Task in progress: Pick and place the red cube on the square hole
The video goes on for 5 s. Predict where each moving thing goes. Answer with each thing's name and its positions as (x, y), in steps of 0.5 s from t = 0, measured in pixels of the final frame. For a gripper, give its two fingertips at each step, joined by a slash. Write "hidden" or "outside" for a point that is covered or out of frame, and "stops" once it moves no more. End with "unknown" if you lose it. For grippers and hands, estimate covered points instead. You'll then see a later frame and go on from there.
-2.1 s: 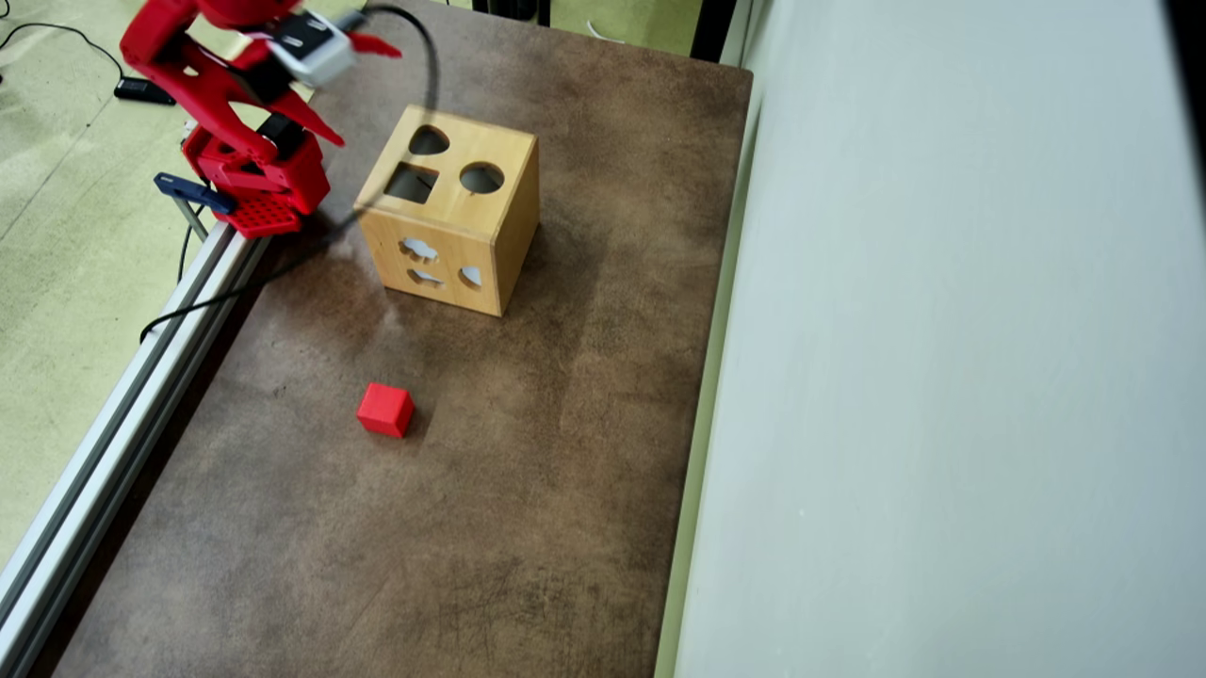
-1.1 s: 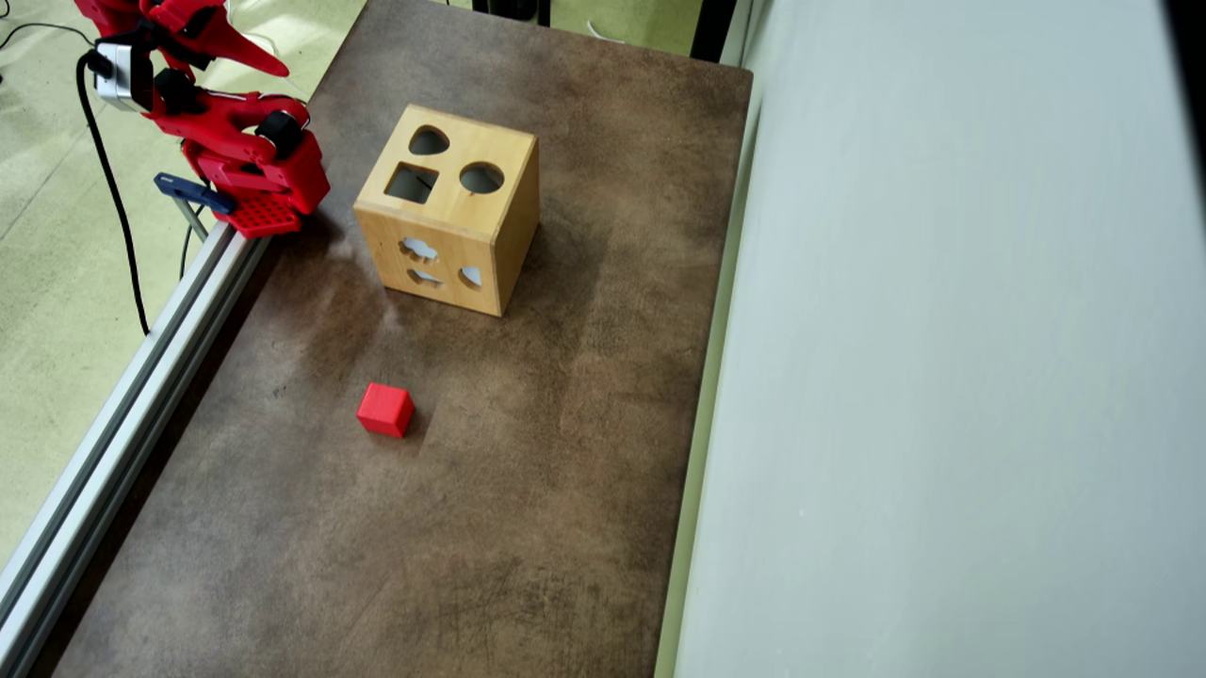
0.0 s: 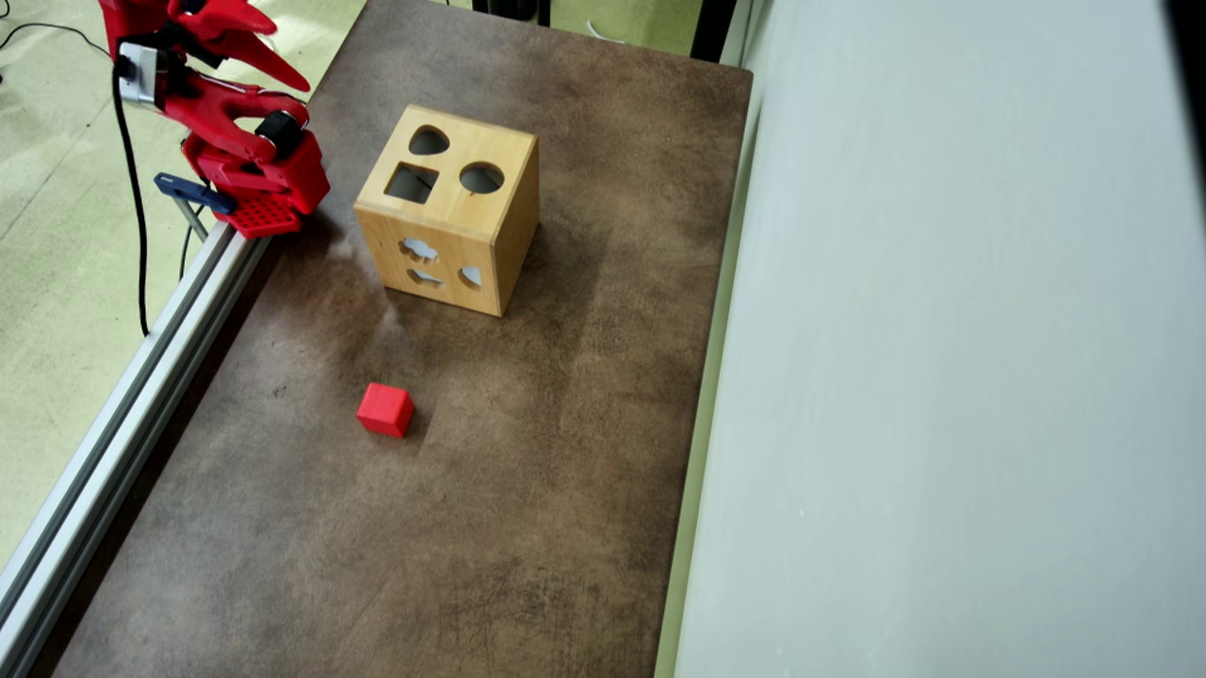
gripper: (316, 94)/(314, 82) (343, 68)/(346, 57) (352, 73)/(352, 72) (362, 174)/(364, 174) (329, 252)/(332, 253) (346, 311)/(349, 312) (348, 317)/(351, 317) (347, 316)/(351, 317) (348, 317)/(360, 319) (331, 311)/(402, 326) (330, 311)/(401, 326)

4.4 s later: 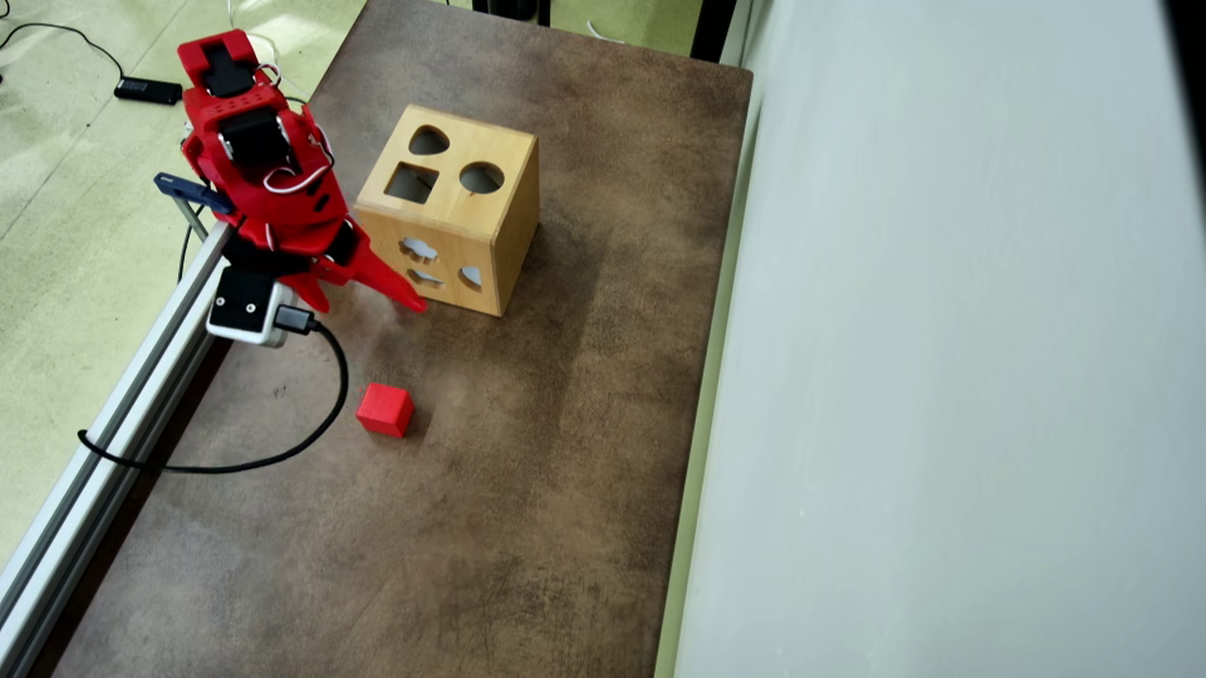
gripper: (331, 312)/(398, 327) (330, 311)/(401, 326) (332, 314)/(402, 331) (333, 315)/(403, 331) (343, 336)/(412, 357) (348, 344)/(414, 367) (353, 355)/(418, 378) (358, 365)/(421, 388) (343, 383)/(405, 408) (348, 396)/(411, 419) (351, 395)/(413, 418)

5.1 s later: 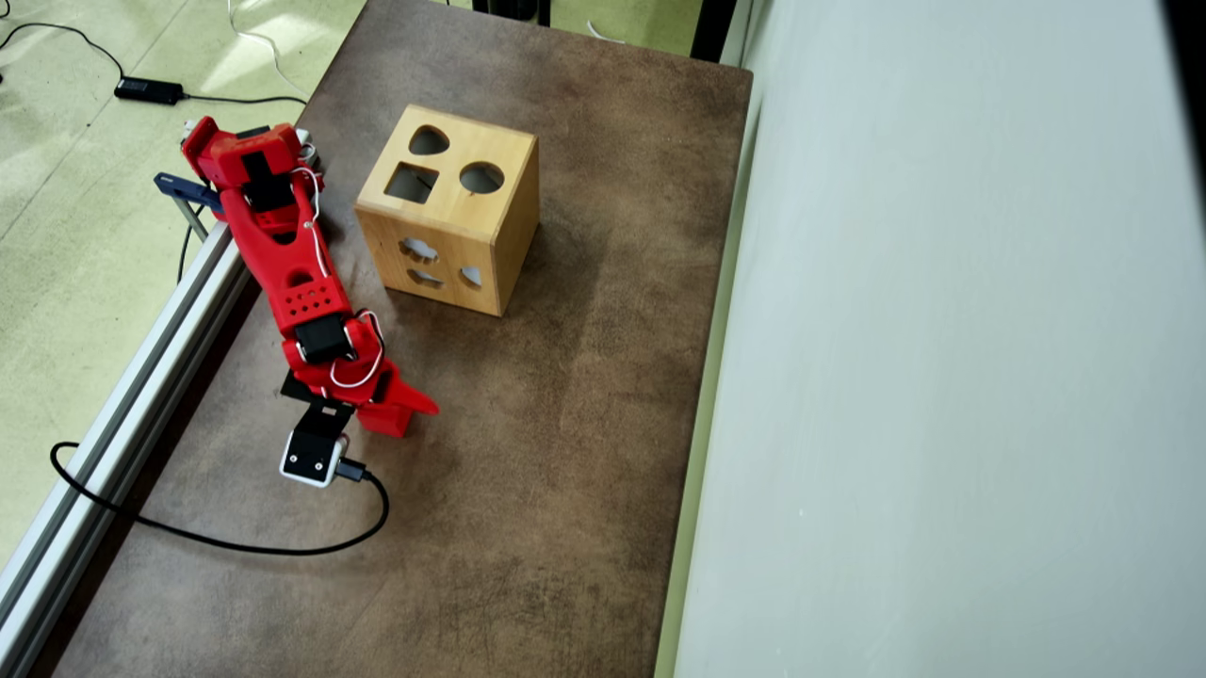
red cube: (386, 411) (385, 410) (379, 409) (379, 409) (379, 409) (368, 394) (354, 375) (330, 350) (308, 306) (331, 244) (375, 175)
gripper: (352, 397)/(414, 420) (355, 405)/(412, 426) (355, 406)/(382, 416) (355, 406)/(381, 415) (355, 406)/(381, 415) (354, 407)/(380, 416) (337, 381)/(365, 390) (307, 345)/(335, 355) (288, 306)/(312, 314) (309, 255)/(328, 258) (359, 180)/(379, 176)

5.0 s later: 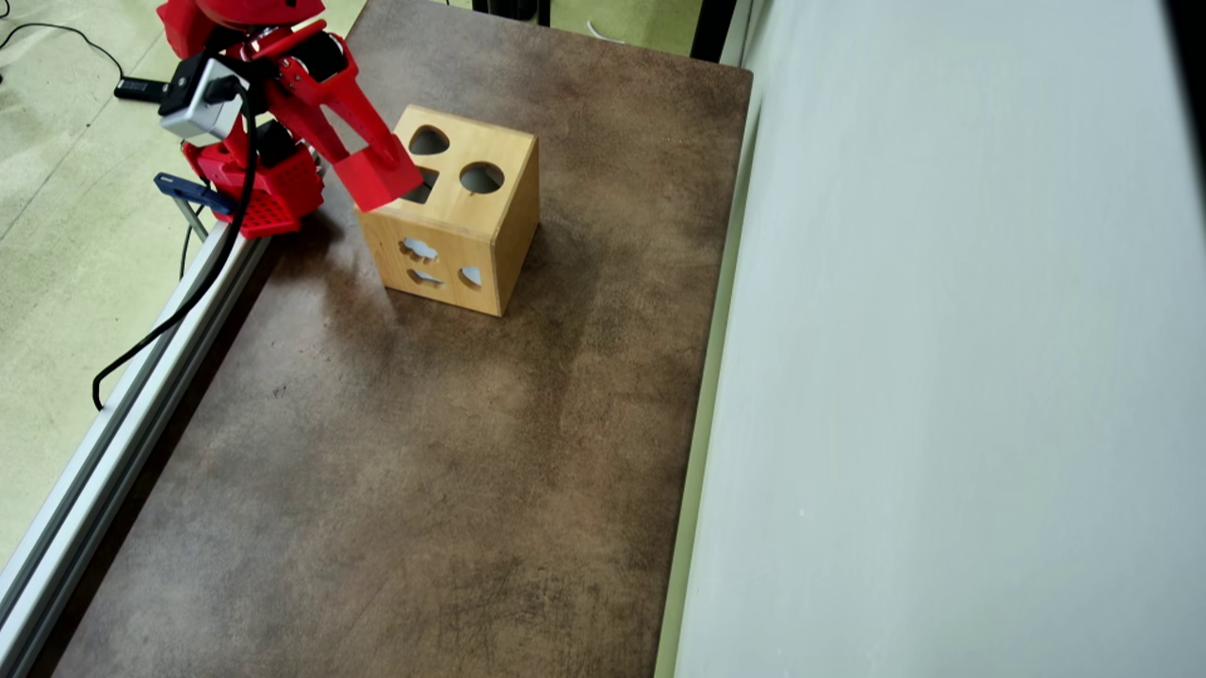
red cube: (375, 175) (424, 117) (426, 128) (423, 138) (417, 140) (410, 144) (404, 149) (400, 157) stops
gripper: (359, 180)/(379, 176) (408, 123)/(430, 112) (407, 131)/(432, 124) (403, 132)/(429, 127) (394, 137)/(420, 136) (389, 137)/(414, 136) (383, 145)/(409, 146) (380, 149)/(407, 151) (374, 159)/(399, 163) stops

